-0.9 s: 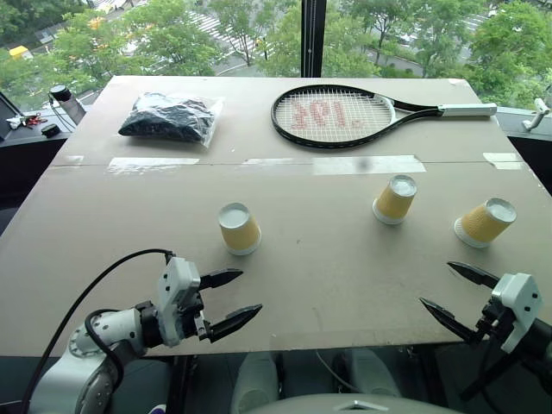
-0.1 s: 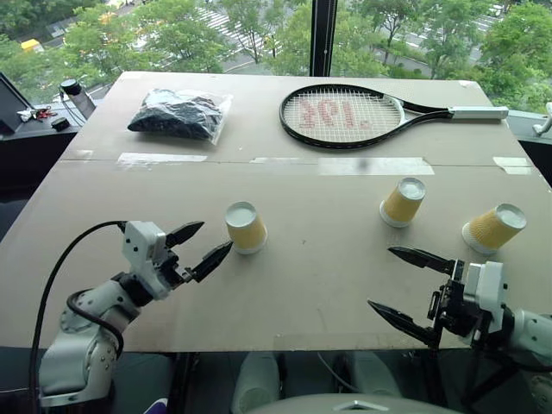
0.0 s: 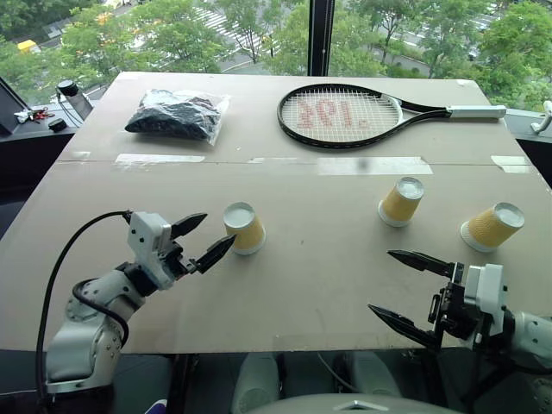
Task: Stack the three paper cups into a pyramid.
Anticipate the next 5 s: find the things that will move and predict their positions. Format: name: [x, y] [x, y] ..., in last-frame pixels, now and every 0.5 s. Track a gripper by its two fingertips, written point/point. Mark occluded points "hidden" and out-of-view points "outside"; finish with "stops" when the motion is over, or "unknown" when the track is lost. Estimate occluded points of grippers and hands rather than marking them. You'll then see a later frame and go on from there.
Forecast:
yellow paper cup: [246, 229] [249, 224] [268, 208] [286, 207] [292, 208] [292, 208] [292, 208] [289, 209] stops
yellow paper cup: [402, 203] [402, 203] [402, 203] [402, 203] [402, 203] [402, 203] [401, 202] [399, 200] [397, 199] [366, 202] [330, 212]
left gripper: [208, 214]/[236, 235] [232, 210]/[250, 224] [256, 193]/[271, 208] [276, 191]/[289, 207] [283, 191]/[296, 209] [274, 193]/[292, 222] [259, 208]/[276, 241] [264, 215]/[278, 251] [264, 219]/[278, 256] [238, 219]/[255, 253] [216, 221]/[235, 254]
right gripper: [386, 252]/[367, 304] [392, 255]/[371, 307] [397, 255]/[372, 304] [401, 254]/[372, 301] [411, 249]/[379, 292] [428, 235]/[390, 273] [453, 205]/[410, 224] [436, 187]/[399, 200] [421, 182]/[393, 191] [380, 184]/[359, 198] [340, 191]/[323, 212]

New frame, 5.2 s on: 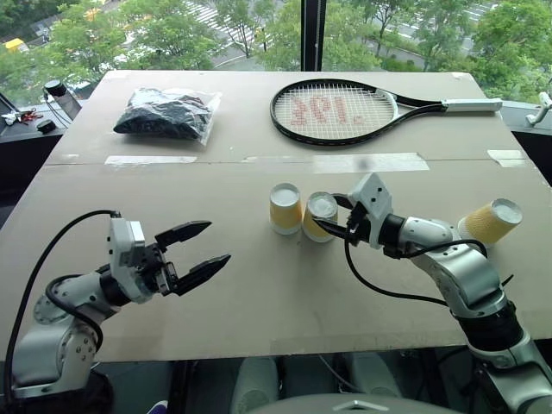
yellow paper cup: [490, 223] [491, 224] [493, 225] [489, 224] [477, 217] [414, 178] [329, 168] [302, 182] stops
left gripper: [212, 223]/[231, 255] [210, 222]/[227, 258] [220, 215]/[230, 259] [259, 208]/[261, 258] [261, 211]/[264, 259] [246, 216]/[253, 258] [210, 227]/[225, 264] [187, 244]/[207, 280] [180, 239]/[200, 278] [186, 213]/[202, 252] [203, 214]/[221, 245]
right gripper: [328, 195]/[312, 218] [330, 191]/[313, 215] [387, 177]/[359, 204] [502, 194]/[471, 196] [489, 197]/[467, 203] [434, 156]/[404, 170] [344, 139]/[319, 168] [310, 152]/[289, 186] [310, 152]/[290, 194] [352, 148]/[333, 189] [414, 198]/[392, 234]

